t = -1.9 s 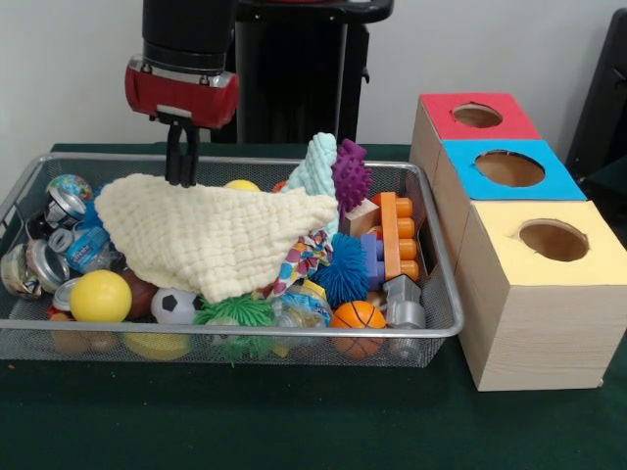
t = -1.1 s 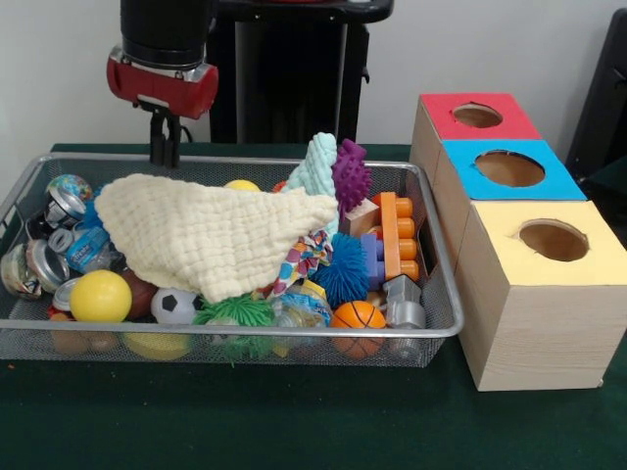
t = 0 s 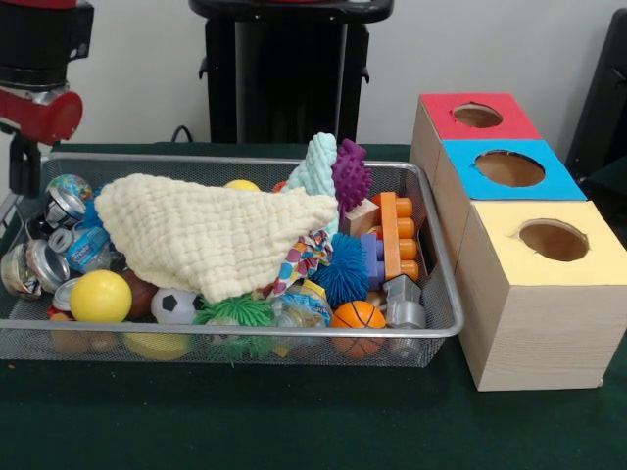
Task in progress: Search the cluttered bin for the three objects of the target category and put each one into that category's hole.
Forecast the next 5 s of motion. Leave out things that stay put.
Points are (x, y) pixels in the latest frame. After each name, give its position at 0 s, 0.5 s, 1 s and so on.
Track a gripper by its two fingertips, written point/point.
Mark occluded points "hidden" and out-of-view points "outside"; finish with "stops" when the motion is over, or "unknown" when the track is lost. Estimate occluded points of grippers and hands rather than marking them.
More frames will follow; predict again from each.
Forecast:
yellow ball: (101, 299) (101, 299) (107, 303) (110, 308) (123, 310) (128, 312) (133, 313) stops
gripper: (15, 195)/(15, 195) (6, 238)/(6, 238) (66, 281)/(66, 281) (80, 295)/(80, 295) (74, 320)/(74, 320) (74, 326)/(74, 326) (76, 328)/(73, 328) (76, 336)/(38, 327) (75, 344)/(39, 336) (79, 350)/(50, 343) (85, 349)/(67, 345)

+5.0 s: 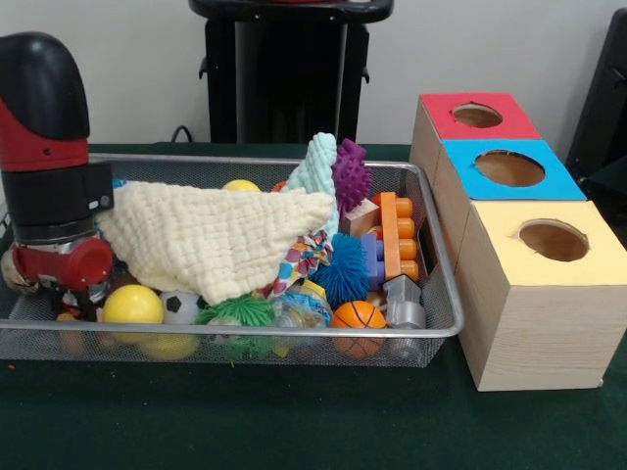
small tan plush monkey: (88, 336) (105, 336) (128, 304) (148, 254) (90, 204) (31, 181) (85, 168) (168, 155) (234, 136) (299, 111) (337, 82)
yellow ball: (133, 313) (144, 310) (161, 305) (192, 304) (199, 306) stops
cream quilted cloth: (207, 235) (214, 236) (223, 232) (229, 224) (209, 235) (204, 238) stops
gripper: (85, 350)/(62, 344) (98, 352)/(97, 351) (112, 333)/(110, 333) (133, 273)/(131, 273) (86, 216)/(85, 215) outside (30, 184)/(29, 183) (136, 169)/(135, 168) (207, 151)/(206, 150) (273, 128)/(272, 128) (319, 95)/(318, 95)

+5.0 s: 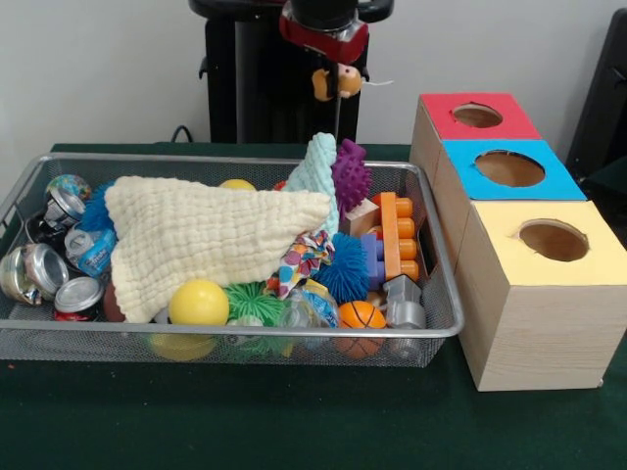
small tan plush monkey: (337, 82) (367, 79) (386, 112) (415, 97) (426, 72) (384, 70) (383, 71) (390, 72) (408, 76) (436, 79) (457, 82)
gripper: (318, 96)/(317, 95) (351, 90)/(350, 89) (365, 121)/(364, 121) (398, 110)/(397, 110) (411, 77)/(410, 76) (369, 76)/(368, 75) (364, 78)/(363, 77) (366, 78)/(365, 77) (384, 84)/(383, 83) (412, 88)/(411, 87) (434, 90)/(433, 89)

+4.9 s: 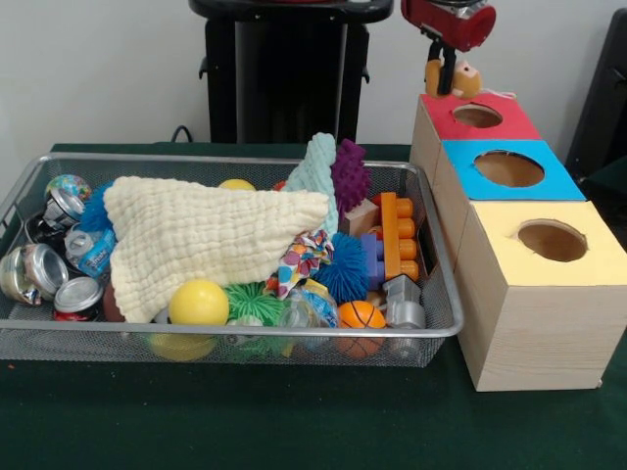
small tan plush monkey: (454, 79) (470, 95) (479, 103) (482, 107) (474, 106) (476, 105) stops
gripper: (432, 89)/(431, 89) (448, 103)/(447, 102) (460, 112)/(459, 112) (462, 114)/(461, 113) (454, 113)/(453, 113) (456, 117)/(439, 104) (456, 115)/(435, 98) (452, 111)/(433, 95) (426, 81)/(406, 63) (411, 59)/(411, 59) (424, 49)/(424, 49)

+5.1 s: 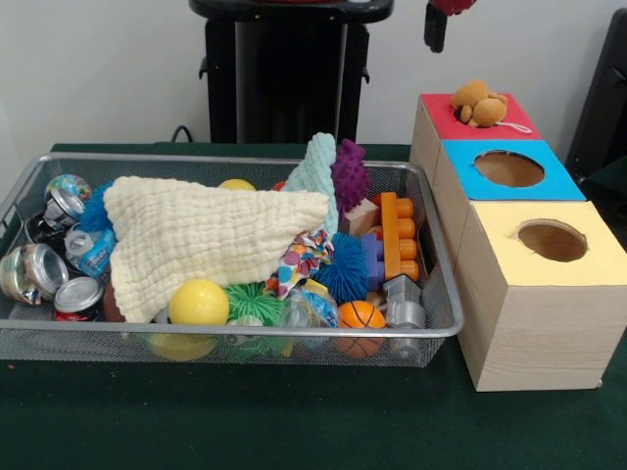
gripper: (428, 47)/(428, 47) (457, 48)/(457, 48) (502, 49)/(502, 49) (499, 75)/(499, 75) (465, 95)/(465, 95) (466, 97)/(466, 97) (462, 125)/(462, 125) (461, 125)/(461, 125) (459, 124)/(459, 124) (459, 124)/(459, 124) (457, 131)/(457, 131)

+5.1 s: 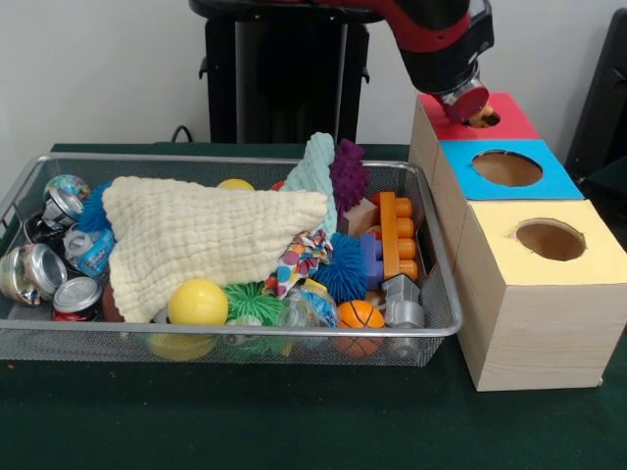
gripper: (458, 134)/(458, 134) (463, 141)/(463, 141) (455, 148)/(455, 148) (447, 153)/(447, 153) (440, 150)/(440, 150) (444, 125)/(444, 125) (437, 101)/(437, 101) (412, 45)/(412, 45) (355, 58)/(355, 58) (308, 108)/(308, 108) (277, 133)/(277, 133)

